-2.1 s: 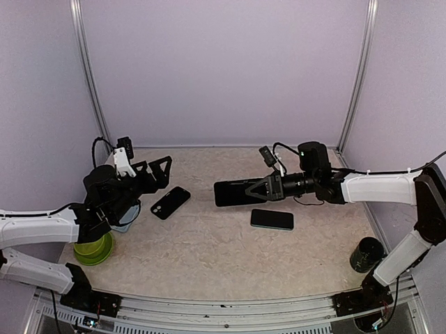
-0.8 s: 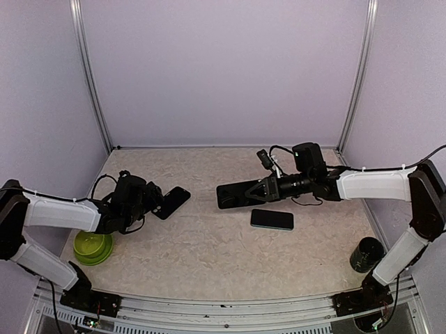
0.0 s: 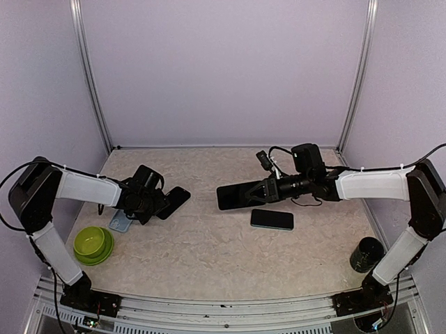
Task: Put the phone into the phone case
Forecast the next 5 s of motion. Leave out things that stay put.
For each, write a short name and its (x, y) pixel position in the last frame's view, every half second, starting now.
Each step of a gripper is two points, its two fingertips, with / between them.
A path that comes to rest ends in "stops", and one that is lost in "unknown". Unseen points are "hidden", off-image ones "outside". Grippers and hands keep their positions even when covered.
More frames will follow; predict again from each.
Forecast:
black phone case: (171, 202) (173, 201) (176, 201) (181, 200) (186, 203) (193, 207) (202, 212) (213, 216) (219, 219) (221, 221) (222, 221)
robot's left gripper: (149, 215)/(165, 203) (153, 211)/(166, 202) (155, 210)/(163, 205) (160, 208)/(161, 207) (164, 208)/(165, 208) (171, 211)/(172, 210) (179, 213)/(180, 213) (192, 215)/(193, 215) (197, 216)/(198, 216) (198, 216)/(202, 216) (190, 216)/(204, 213)

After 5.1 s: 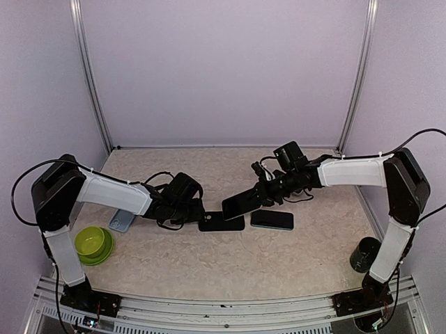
black phone: (242, 204) (236, 209) (232, 210) (229, 211) (226, 211) (225, 213) (223, 214) (222, 215) stops
robot's left gripper: (189, 215)/(204, 212) (183, 219)/(207, 212) (185, 220)/(207, 212) (190, 218)/(211, 208) (193, 221)/(213, 211) stops
robot's right gripper: (246, 202)/(247, 202) (239, 207)/(241, 207) (235, 208)/(236, 209) (232, 209)/(233, 210) (231, 209)/(231, 210) (229, 211)/(230, 212) (228, 213)/(229, 214) (226, 214)/(226, 215) stops

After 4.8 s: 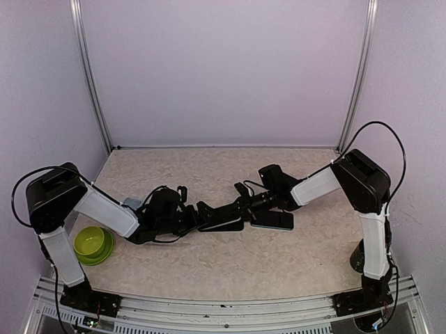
black phone case: (221, 221) (222, 222) (222, 220) (221, 218) (220, 218) (218, 217) (216, 216) stops
robot's left gripper: (197, 223)/(216, 213) (195, 218)/(214, 207) (194, 219)/(213, 210) (200, 217)/(216, 209) (203, 216)/(216, 209) (205, 217)/(215, 210) (206, 217)/(214, 212) (207, 217)/(213, 213) (208, 217)/(211, 213) stops

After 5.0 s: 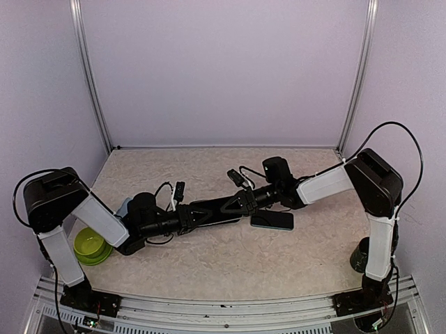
black phone case: (215, 213) (215, 214) (216, 212) (217, 211) (218, 211) (220, 211) (222, 210) (224, 212) (224, 212) (223, 212) (221, 214)
robot's left gripper: (210, 215)/(212, 213) (211, 215)/(212, 214) (211, 214)/(212, 213) (211, 214)/(212, 212) (212, 214)/(213, 213) (215, 213)/(215, 212) (216, 212)/(217, 211) (219, 215)/(219, 214) stops
robot's right gripper: (221, 211)/(222, 213) (224, 211)/(225, 213) (229, 209)/(230, 211) (237, 202)/(239, 204) (244, 200)/(247, 202) (247, 200)/(248, 203) (251, 197)/(248, 201) (247, 201)/(244, 204) (246, 203)/(244, 204) (244, 203)/(244, 203) (241, 204)/(240, 205)

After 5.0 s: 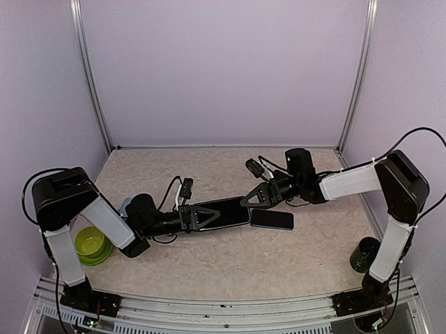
robot's right gripper: (241, 204)/(240, 205) (240, 204)/(240, 205) (239, 206)/(238, 207) (237, 211)/(237, 212) (238, 211)/(238, 211) (237, 210)/(239, 210) (240, 201)/(245, 196) (234, 221)/(240, 196) (230, 229)/(233, 196) (224, 239)/(227, 206) (224, 239)/(227, 207)

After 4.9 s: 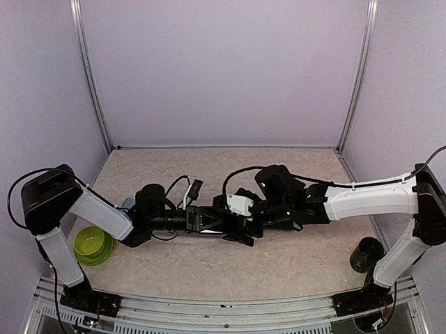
black phone: (222, 221) (224, 221) (225, 222) (226, 223) (226, 223) (229, 220) (238, 210) (251, 196) (263, 187) (265, 189) (268, 191)
black phone case: (222, 221) (224, 222) (225, 223) (226, 223) (226, 224) (229, 220) (238, 210) (251, 196) (263, 188) (265, 190) (268, 192)
robot's left gripper: (221, 221)/(222, 220) (223, 222)/(224, 222) (224, 223)/(225, 222) (224, 224)/(225, 224) (219, 219)/(221, 218) (212, 216)/(215, 214) (203, 212)/(207, 209) (202, 211)/(207, 208) (202, 211)/(207, 208) (202, 213)/(208, 209) (202, 215)/(208, 210)
robot's right gripper: (224, 238)/(228, 206) (222, 241)/(226, 208) (218, 237)/(223, 208) (219, 238)/(222, 212) (221, 240)/(224, 214) (225, 234)/(230, 209) (235, 221)/(243, 199) (247, 199)/(259, 180) (259, 193)/(272, 177) (269, 195)/(281, 180) (265, 200)/(277, 186)

